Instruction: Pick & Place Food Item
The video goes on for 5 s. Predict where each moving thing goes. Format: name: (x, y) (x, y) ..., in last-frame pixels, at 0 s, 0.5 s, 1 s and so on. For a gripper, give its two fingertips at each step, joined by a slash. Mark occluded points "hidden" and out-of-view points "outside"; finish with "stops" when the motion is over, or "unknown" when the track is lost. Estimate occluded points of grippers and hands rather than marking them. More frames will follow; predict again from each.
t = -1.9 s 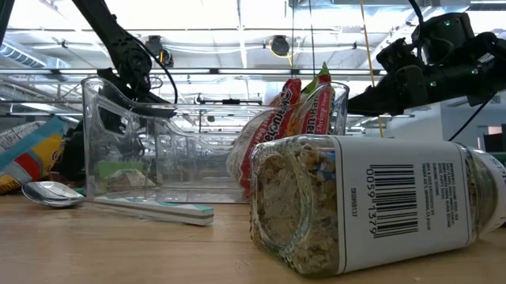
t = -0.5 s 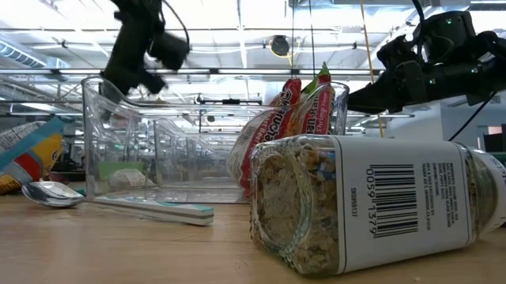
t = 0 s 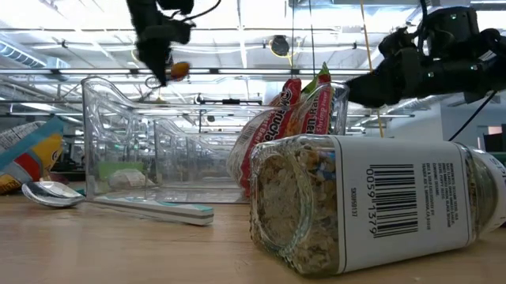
wooden spoon with teal handle: (165, 81) (194, 66) (222, 51) (244, 47) (233, 84) (227, 116) (232, 138) hidden hidden hidden hidden
robot's left gripper: (170, 87)/(170, 87) (260, 20)/(260, 20) outside (248, 42)/(248, 42) (234, 81)/(235, 81) (241, 108)/(241, 108) (242, 134)/(242, 134) (237, 139)/(238, 139) (238, 153)/(238, 153) (238, 158)/(238, 158) (237, 157)/(239, 158)
robot's right gripper: (338, 86)/(334, 93) (340, 65)/(334, 81) (345, 46)/(338, 64) (352, 35)/(341, 56) (341, 75)/(339, 83) (341, 94)/(340, 99) stops

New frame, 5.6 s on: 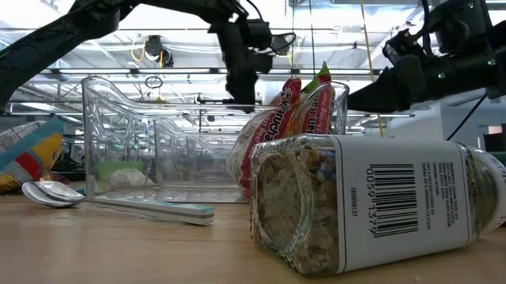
robot's left gripper: (246, 111)/(250, 108) (232, 63)/(231, 52) (202, 42)/(201, 29) (198, 28)/(197, 13) (220, 36)/(223, 19) (250, 46)/(254, 29) (267, 27)/(272, 13) (269, 37)/(272, 26) (260, 33)/(260, 23) (251, 29)/(250, 19) (250, 27)/(248, 18)
robot's right gripper: (342, 101)/(342, 105) (349, 117)/(347, 121) (349, 116)/(348, 121) (346, 106)/(345, 113) (348, 105)/(344, 110) (363, 109)/(359, 107) (369, 118)/(364, 115) (377, 133)/(370, 131) (390, 153)/(381, 153) (405, 162)/(395, 164) (405, 170)/(401, 171)

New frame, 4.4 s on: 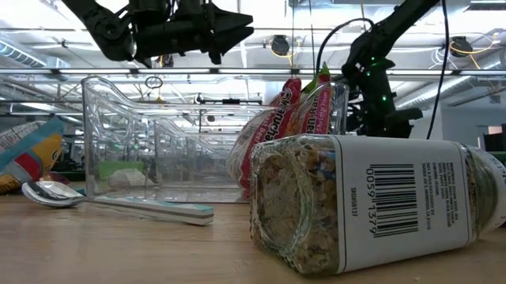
yellow ramen packet: hidden hidden hidden (388, 142) (393, 121) hidden hidden hidden hidden hidden hidden
robot's left gripper: (252, 28)/(251, 18) (250, 28)/(249, 19) (251, 29)/(249, 18) (261, 33)/(259, 19) (274, 27)/(279, 15) outside (282, 33)/(293, 22) (268, 56)/(276, 47) (278, 82)/(281, 74) (288, 63)/(289, 55) (285, 63)/(284, 55)
robot's right gripper: (403, 161)/(394, 162) (406, 170)/(400, 171) (404, 158)/(404, 158) (386, 112)/(386, 112) (390, 86)/(390, 86) (375, 69)/(375, 69) (372, 70)/(372, 70) (337, 70)/(336, 71) (348, 121)/(341, 121) (357, 131)/(348, 134) (364, 146)/(356, 149)

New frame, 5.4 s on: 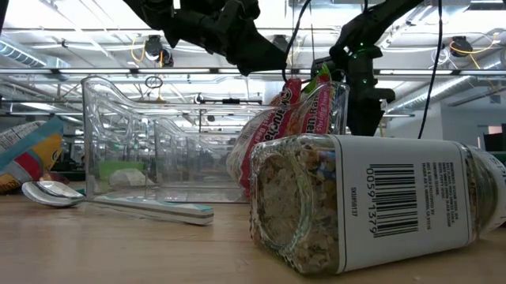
yellow ramen packet: hidden (367, 142) (353, 111) (331, 61) (320, 45) (318, 42) (309, 41) (308, 40) (295, 28) (232, 23) (228, 37)
robot's left gripper: (285, 64)/(284, 56) (284, 63)/(283, 53) (267, 9)/outside outside outside (306, 13)/outside (299, 27)/(315, 15) (306, 23)/(307, 22) (294, 10)/(294, 10) (242, 8)/(242, 8) (218, 14)/(218, 14)
robot's right gripper: (368, 147)/(363, 149) (369, 140)/(369, 140) (363, 80)/(363, 80) (335, 29)/(335, 29) (323, 13)/(323, 13) (324, 4)/(324, 4) outside outside (310, 3)/(307, 6) outside/(316, 6) (354, 31)/(340, 45)

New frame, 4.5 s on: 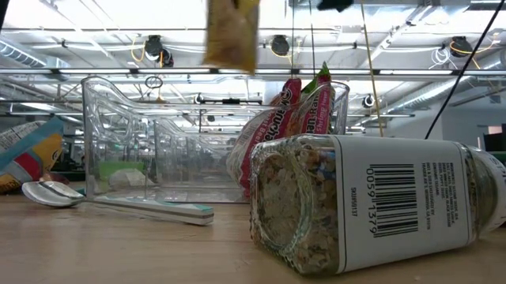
yellow ramen packet: (232, 23) (228, 37) (223, 50) (231, 59) (246, 61) (247, 63) (239, 78) (202, 91) (203, 113) (211, 132) (213, 134)
robot's left gripper: (242, 8)/(242, 8) (218, 14)/(218, 14) (229, 33)/(229, 33) (234, 42)/(234, 42) (248, 40)/(248, 40) (248, 43)/(248, 43) (238, 65)/(238, 65) (206, 65)/(206, 65) (207, 89)/(208, 89) (217, 108)/(217, 108) (225, 110)/(226, 110)
robot's right gripper: outside/(316, 6) (354, 31)/(340, 45) (370, 12)/(357, 27) (383, 9)/(369, 24) (382, 12)/(368, 27) (382, 12)/(368, 27) (382, 15)/(367, 29) stops

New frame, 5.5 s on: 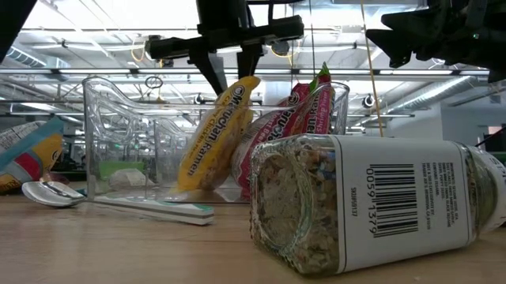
robot's left gripper: (228, 110)/(241, 108) (231, 69)/(250, 64) outside outside outside outside (249, 20)/(253, 6) (248, 36)/(253, 27) (244, 57)/(251, 48) stops
robot's right gripper: (381, 17)/(367, 31) (381, 17)/(367, 31) (381, 17)/(367, 31) (381, 17)/(367, 31) (381, 17)/(367, 31) (381, 17)/(367, 31) (381, 17)/(367, 31) (381, 17)/(367, 31) (381, 17)/(367, 31) (357, 57)/(352, 69) (346, 58)/(342, 69)

